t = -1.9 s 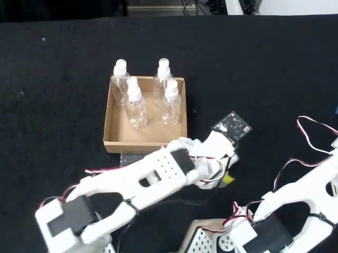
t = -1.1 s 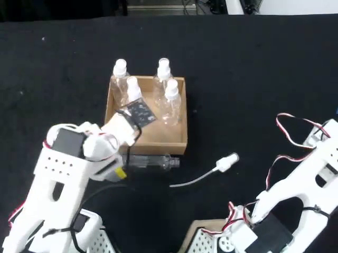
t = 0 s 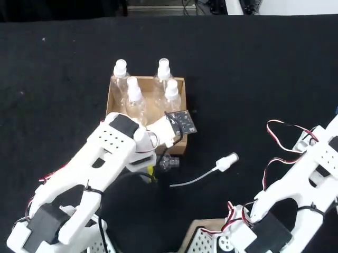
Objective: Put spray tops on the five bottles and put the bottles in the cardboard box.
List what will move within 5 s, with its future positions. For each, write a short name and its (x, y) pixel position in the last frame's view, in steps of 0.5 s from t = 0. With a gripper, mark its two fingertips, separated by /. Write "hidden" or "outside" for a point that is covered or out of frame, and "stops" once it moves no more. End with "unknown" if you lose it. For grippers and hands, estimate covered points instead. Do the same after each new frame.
clear plastic bottle: (149, 161) (151, 164) (150, 179) (150, 180) (144, 181) (131, 182) (117, 183) (115, 186) stops
white spray top with tube: (217, 168) (217, 168) (217, 168) (217, 168) (216, 168) (216, 167) (216, 167) (215, 168) (213, 164) (213, 165) (210, 162)
left gripper: (156, 182)/(145, 157) (158, 187)/(147, 158) (159, 195)/(146, 169) (168, 189)/(148, 168) (163, 187)/(144, 168) (149, 184)/(131, 168) (135, 182)/(118, 169) (133, 185)/(116, 172) stops
right gripper: (316, 148)/(324, 152) (316, 148)/(324, 152) (316, 148)/(324, 152) (316, 148)/(324, 152) (303, 147)/(312, 151) (271, 146)/(283, 149) (239, 145)/(253, 148) (226, 158)/(245, 163) (217, 152)/(234, 158) (213, 153)/(229, 158) (209, 150)/(224, 154)

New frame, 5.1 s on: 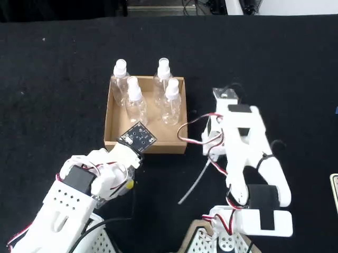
clear plastic bottle: (115, 187) (115, 187) (115, 187) (115, 187) (115, 187) (115, 187) (115, 187) (115, 187) (115, 187) (117, 183) (122, 172)
white spray top with tube: (209, 161) (224, 154) (235, 149) (236, 151) (236, 152) (234, 149) (241, 144) (236, 144) (234, 135) (231, 111) (229, 84)
left gripper: (132, 187)/(116, 173) (132, 187)/(116, 173) (132, 187)/(116, 173) (132, 187)/(116, 173) (132, 187)/(116, 173) (132, 187)/(116, 173) (132, 187)/(116, 173) (132, 187)/(116, 173) (132, 187)/(116, 173) (135, 182)/(117, 169) (141, 169)/(120, 157)
right gripper: (209, 150)/(223, 153) (220, 144)/(234, 145) (230, 139)/(244, 138) (233, 137)/(247, 139) (233, 136)/(248, 141) (230, 137)/(244, 140) (233, 137)/(246, 133) (228, 137)/(241, 133) (226, 128)/(240, 124) (223, 104)/(238, 101) (219, 80)/(240, 81)

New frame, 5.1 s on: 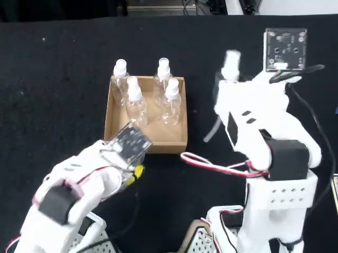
clear plastic bottle: (123, 170) (122, 153) (120, 137) (118, 123) (112, 119) (106, 115) (104, 111) (108, 109) (109, 108) (109, 106) (107, 100)
white spray top with tube: (228, 79) (209, 64) (189, 50) (172, 38) (165, 37) (158, 35) (151, 34) (144, 33) (139, 34) (131, 36) (117, 46)
left gripper: (142, 167)/(120, 155) (140, 151)/(116, 140) (139, 135)/(112, 126) (136, 121)/(108, 113) (130, 116)/(102, 109) (124, 111)/(96, 105) (122, 106)/(93, 102) (126, 104)/(97, 99) (127, 103)/(99, 97) (127, 101)/(97, 96) (125, 96)/(95, 90)
right gripper: (219, 75)/(241, 76) (198, 59)/(222, 59) (178, 43)/(203, 42) (160, 30)/(187, 28) (152, 30)/(179, 27) (145, 29)/(172, 26) (138, 28)/(165, 25) (132, 26)/(158, 23) (126, 27)/(152, 23) (119, 31)/(145, 26) (106, 43)/(130, 35)

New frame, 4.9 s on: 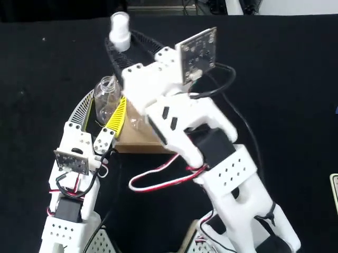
clear plastic bottle: (107, 100) (107, 100) (107, 100) (107, 100) (107, 100) (108, 104) (105, 108) (93, 108) (72, 107) (27, 105) (21, 104)
white spray top with tube: (118, 43) (114, 57) (110, 74) (108, 83) (108, 84) (110, 87) (104, 88) (83, 84) (54, 83) (4, 89) (4, 88)
left gripper: (125, 96)/(95, 90) (125, 96)/(95, 90) (124, 95)/(94, 90) (124, 94)/(93, 90) (124, 94)/(93, 90) (126, 98)/(96, 93) (121, 100)/(92, 97) (105, 96)/(75, 99) (80, 92)/(50, 101) (31, 86)/(0, 102) (25, 85)/(0, 101)
right gripper: (107, 40)/(131, 32) (102, 55)/(125, 47) (96, 74)/(119, 61) (92, 83)/(117, 63) (134, 73)/(158, 54) (200, 83)/(218, 74) (235, 108)/(248, 108) (229, 121)/(240, 121) (224, 132)/(233, 132) stops

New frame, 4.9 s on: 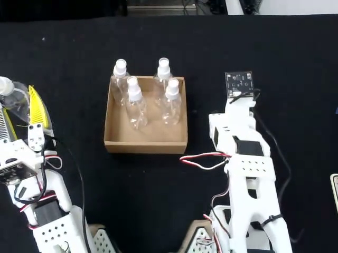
clear plastic bottle: (25, 105) (5, 100) hidden hidden hidden hidden hidden hidden hidden hidden hidden
left gripper: (30, 86)/(0, 102) (5, 82)/(0, 98) outside outside outside outside outside outside outside outside outside

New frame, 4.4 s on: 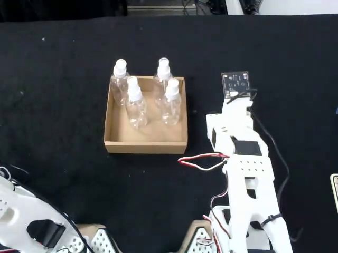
clear plastic bottle: hidden hidden hidden hidden (46, 107) (74, 107) (105, 109) (111, 112) (113, 115) (115, 119) (116, 122)
white spray top with tube: hidden hidden hidden hidden (30, 98) (58, 98) (90, 98) (98, 99) (101, 101) (105, 103) (107, 105)
clear bottle with spray top: (120, 84) (120, 84) (120, 84) (120, 84) (120, 84) (120, 84) (120, 84) (120, 85) (119, 87) (117, 88) (116, 90)
left gripper: outside outside outside outside (51, 84)/(22, 96) (83, 87)/(52, 96) (118, 91)/(86, 97) (124, 96)/(93, 99) (127, 100)/(97, 103) (129, 105)/(101, 106) (130, 109)/(103, 109)

